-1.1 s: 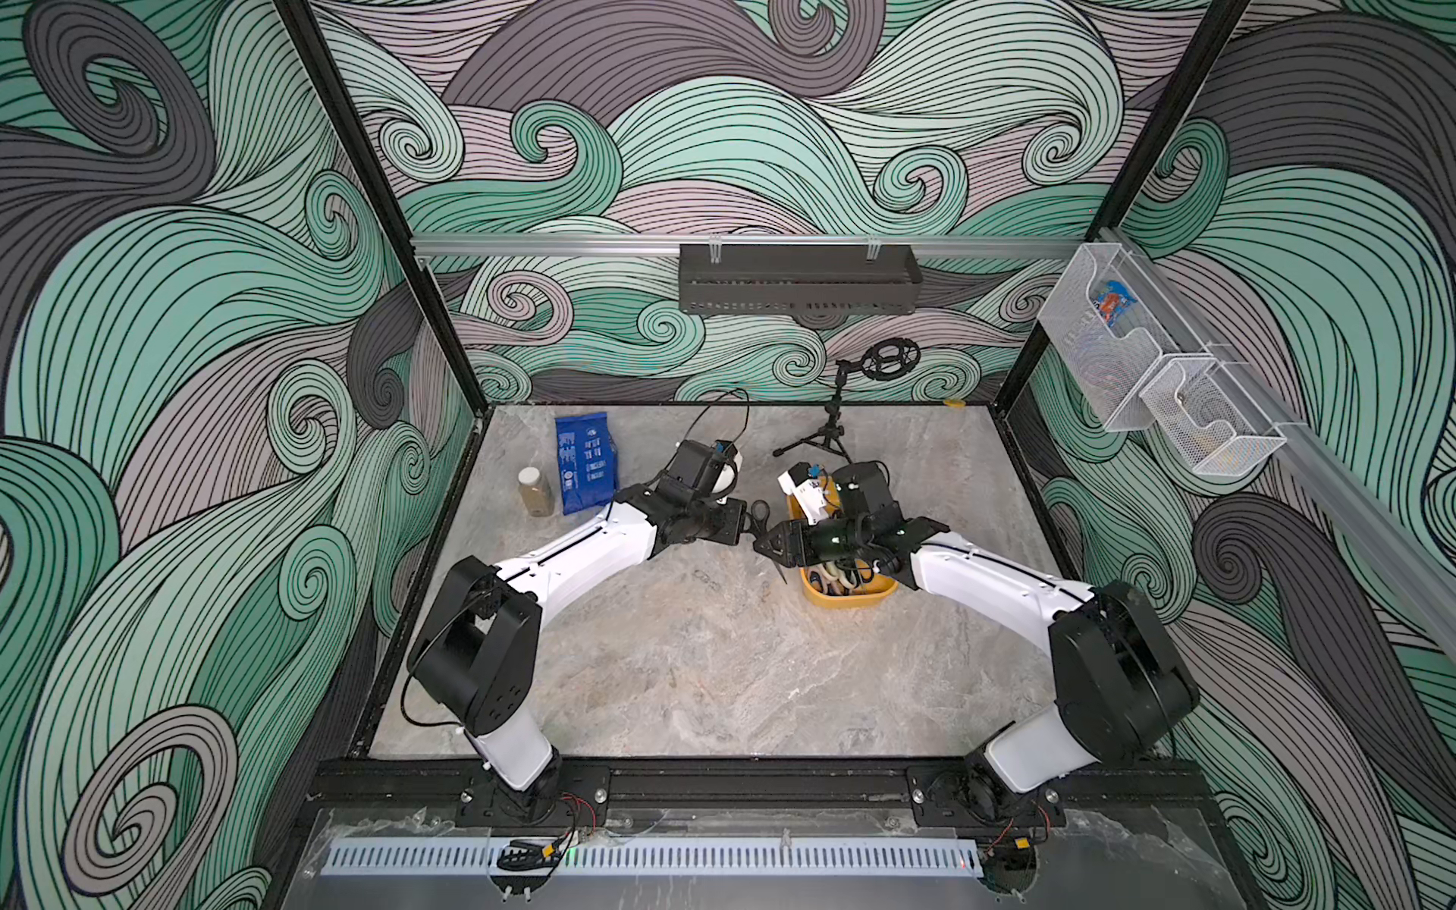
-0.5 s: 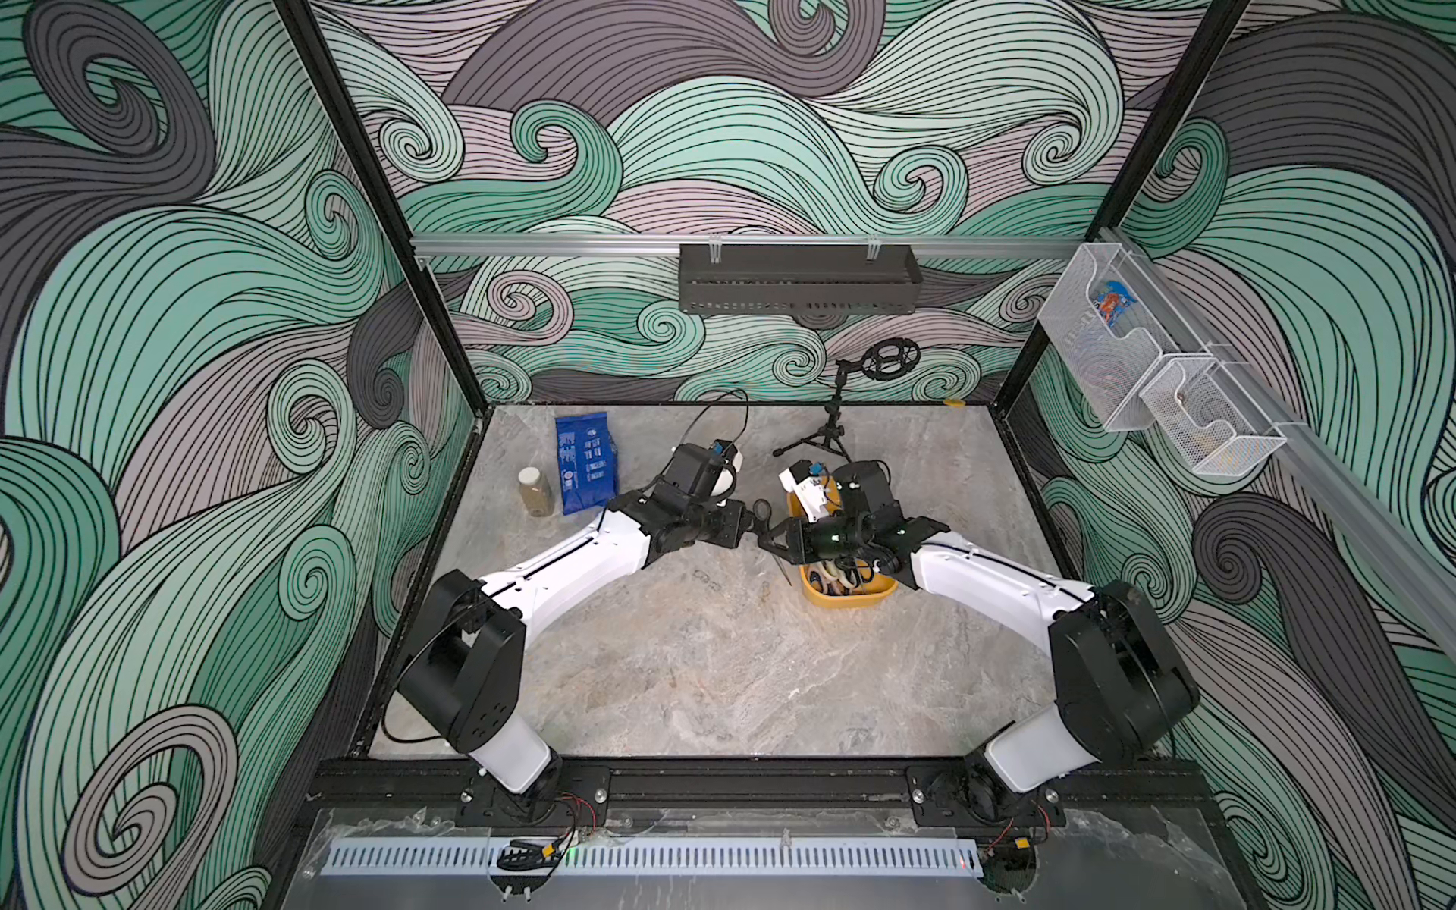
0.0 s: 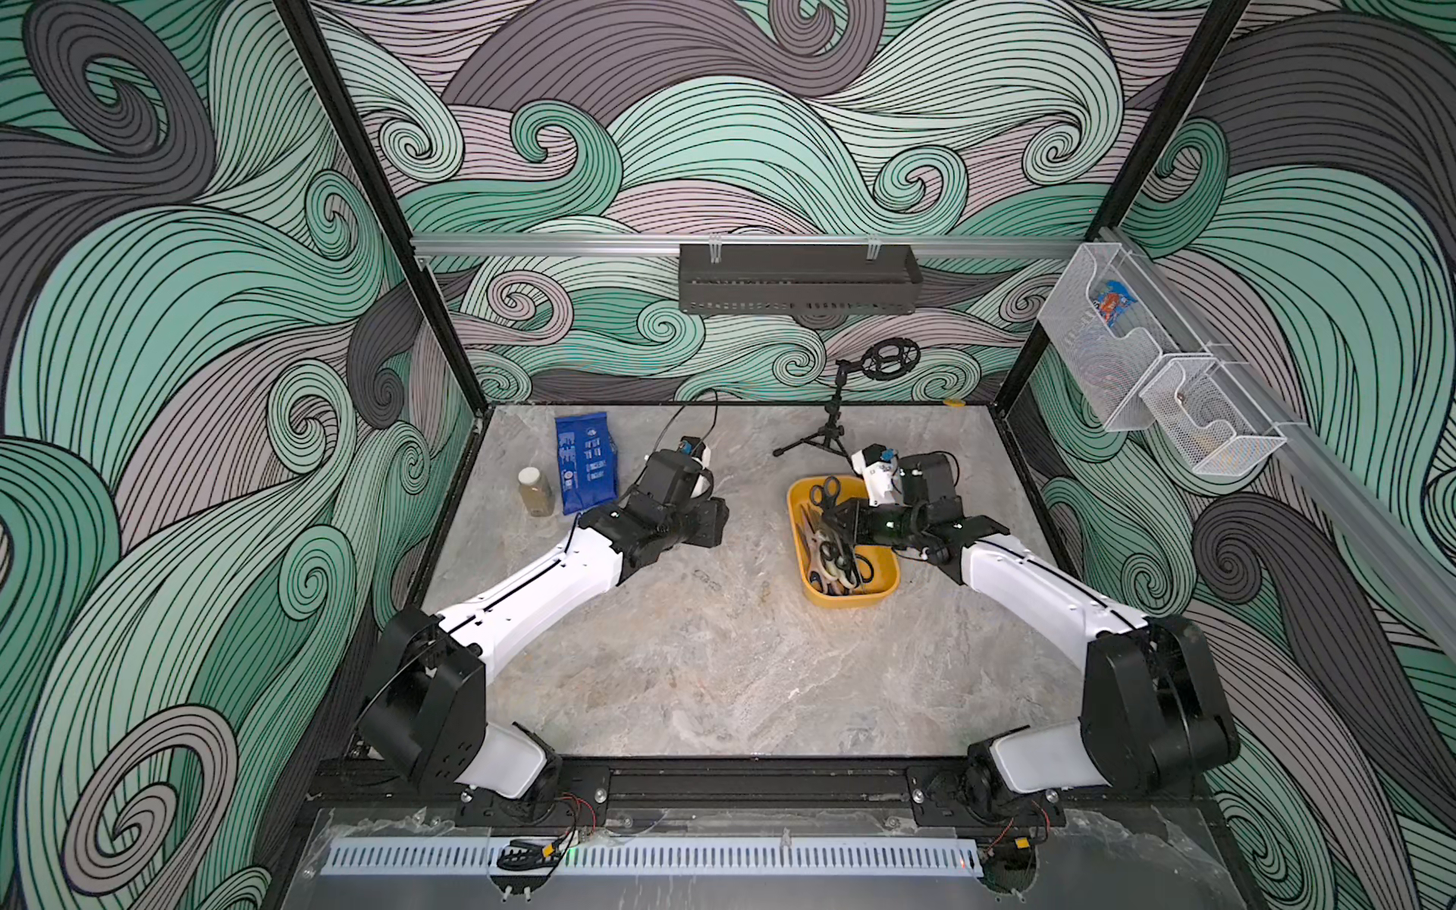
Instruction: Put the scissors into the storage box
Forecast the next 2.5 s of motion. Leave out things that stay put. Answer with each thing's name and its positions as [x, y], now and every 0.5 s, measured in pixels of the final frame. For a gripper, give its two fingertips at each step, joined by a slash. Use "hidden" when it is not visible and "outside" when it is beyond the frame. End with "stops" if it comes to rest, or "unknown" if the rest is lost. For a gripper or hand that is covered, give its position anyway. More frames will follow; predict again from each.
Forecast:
black-handled scissors: [830, 514] [857, 533] [845, 544] stops
robot's left gripper: [693, 508]/[725, 512] [622, 514]/[653, 504] [578, 507]/[610, 494] [542, 527]/[574, 516] [557, 519]/[589, 515] [545, 523]/[599, 521]
robot's right gripper: [822, 517]/[827, 518] [866, 536]/[872, 536] [843, 554]/[867, 550] [887, 516]/[925, 516] [923, 526]/[964, 529] [926, 511]/[986, 517]

